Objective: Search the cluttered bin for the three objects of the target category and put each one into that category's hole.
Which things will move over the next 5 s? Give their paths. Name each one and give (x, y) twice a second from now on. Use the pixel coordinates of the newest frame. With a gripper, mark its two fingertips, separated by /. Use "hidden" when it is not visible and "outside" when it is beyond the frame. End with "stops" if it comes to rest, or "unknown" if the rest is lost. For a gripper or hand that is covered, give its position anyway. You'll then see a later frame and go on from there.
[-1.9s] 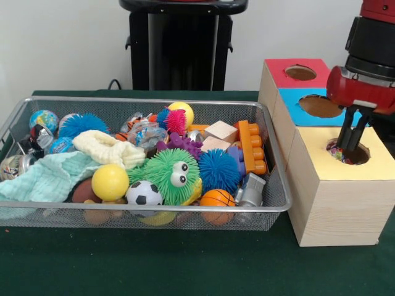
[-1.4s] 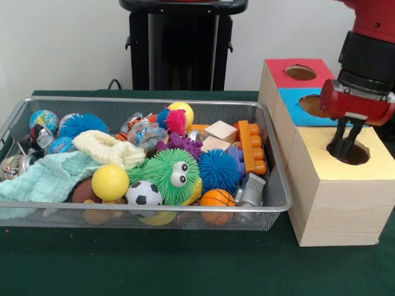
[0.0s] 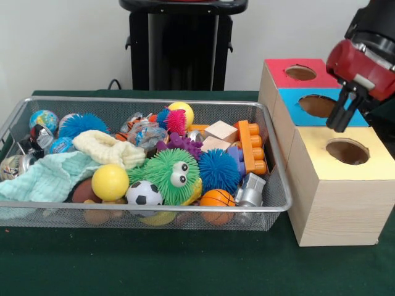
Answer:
gripper: (335, 135)/(335, 135) (313, 113)/(313, 113) (291, 115)/(291, 115) (253, 112)/(253, 112) (239, 116)/(236, 114) (239, 124)/(215, 113) (232, 130)/(207, 120) (202, 151)/(178, 140) (198, 166)/(175, 155) (199, 169)/(178, 158) (203, 174)/(184, 162)

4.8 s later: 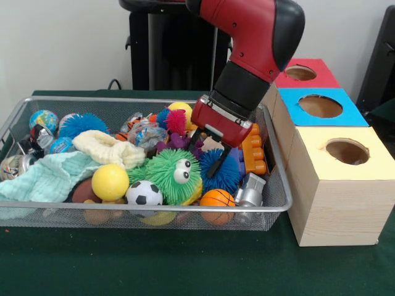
green spiky toy with eyes: (173, 176) (171, 175) (166, 176) (160, 179) (168, 180) (174, 186) (178, 189) stops
purple spiky ball: (180, 152) (177, 151) (175, 151) (176, 151) (175, 150) (176, 151) (178, 152) (179, 151) (185, 154) (192, 156) (209, 143)
yellow ball: (110, 183) (110, 183) (105, 184) (97, 189) stops
small soccer ball: (144, 198) (143, 198) (139, 198) (134, 198) stops
crushed clear plastic bottle: (147, 137) (145, 135) (143, 134) (143, 134) (143, 134) (143, 134) (144, 131) (148, 128) (148, 133) stops
gripper: (204, 173)/(184, 161) (195, 172)/(179, 158) (187, 175)/(170, 162) (172, 180)/(153, 166) (157, 167)/(138, 152) (148, 153)/(128, 138) (146, 162)/(129, 148) (157, 158)/(140, 147) (186, 174)/(167, 166) (204, 179)/(185, 175) (233, 166)/(214, 164)

